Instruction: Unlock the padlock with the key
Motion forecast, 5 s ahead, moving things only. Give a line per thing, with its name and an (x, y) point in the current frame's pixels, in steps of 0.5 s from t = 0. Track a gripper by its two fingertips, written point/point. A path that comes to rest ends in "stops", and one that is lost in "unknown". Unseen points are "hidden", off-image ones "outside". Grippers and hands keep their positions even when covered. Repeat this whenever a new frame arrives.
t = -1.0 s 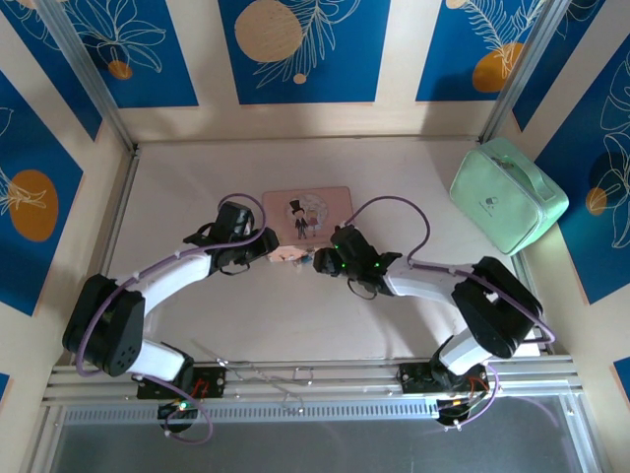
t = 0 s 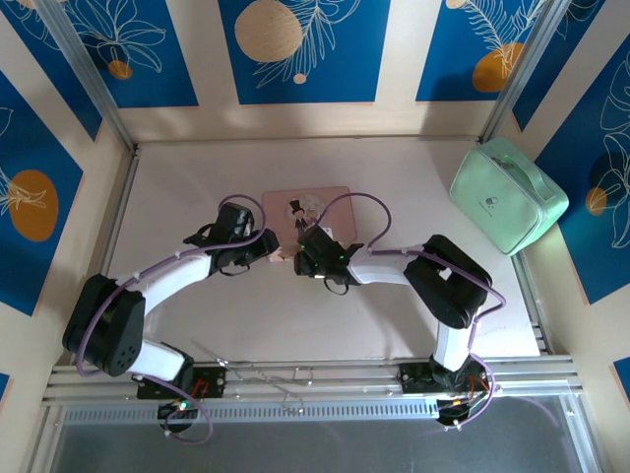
robot's right gripper: (299, 265)/(315, 265) (302, 262)/(311, 262) (306, 264)/(314, 264) (307, 269)/(313, 270) (312, 266)/(318, 268) (317, 263)/(322, 265) (316, 263)/(321, 264) (321, 263)/(325, 265) (327, 265)/(331, 267) (334, 280)/(339, 281) (346, 288)/(351, 290)

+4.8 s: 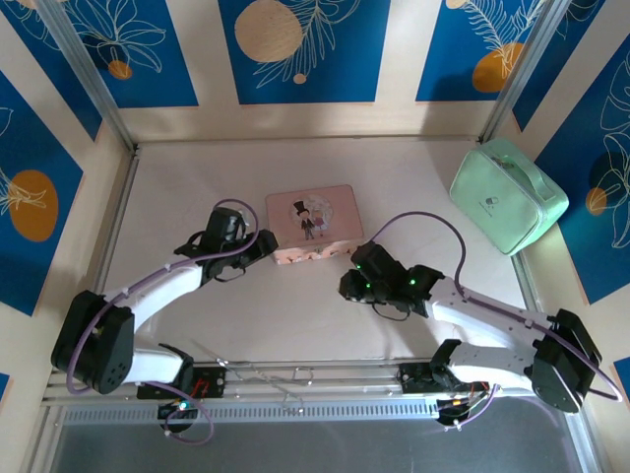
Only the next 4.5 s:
small blue padlock with key: hidden hidden hidden (334, 305) (328, 317) stops
robot's left gripper: (260, 251)/(275, 243) (258, 255)/(275, 248) (264, 259)/(281, 254) (263, 258)/(280, 253) (263, 258)/(280, 253) (254, 243)/(275, 239) (175, 204)/(217, 201) (173, 235)/(208, 234) (181, 226)/(215, 226) (184, 224)/(218, 224)
robot's right gripper: (342, 289)/(347, 290) (348, 283)/(353, 284) (347, 282)/(352, 284) (332, 310)/(337, 310) (321, 315)/(338, 317) (332, 271)/(356, 273) (391, 259)/(427, 262) (424, 236)/(459, 246) (404, 227)/(436, 229) (401, 222)/(433, 224)

